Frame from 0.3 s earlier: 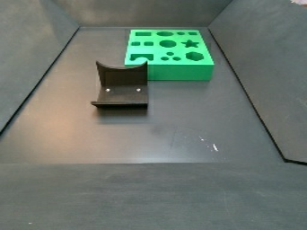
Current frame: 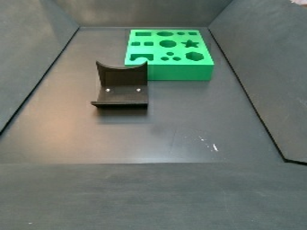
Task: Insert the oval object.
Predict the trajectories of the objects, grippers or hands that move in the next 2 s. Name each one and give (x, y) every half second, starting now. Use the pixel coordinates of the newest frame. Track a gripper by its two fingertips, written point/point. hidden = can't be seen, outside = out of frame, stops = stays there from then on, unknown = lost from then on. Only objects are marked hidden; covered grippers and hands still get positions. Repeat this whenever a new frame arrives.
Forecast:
blue oval peg: hidden hidden (160, 13) (166, 17) (167, 18)
robot gripper: outside outside (150, 8)/(171, 8) (156, 15)/(176, 16) (157, 17)/(177, 18)

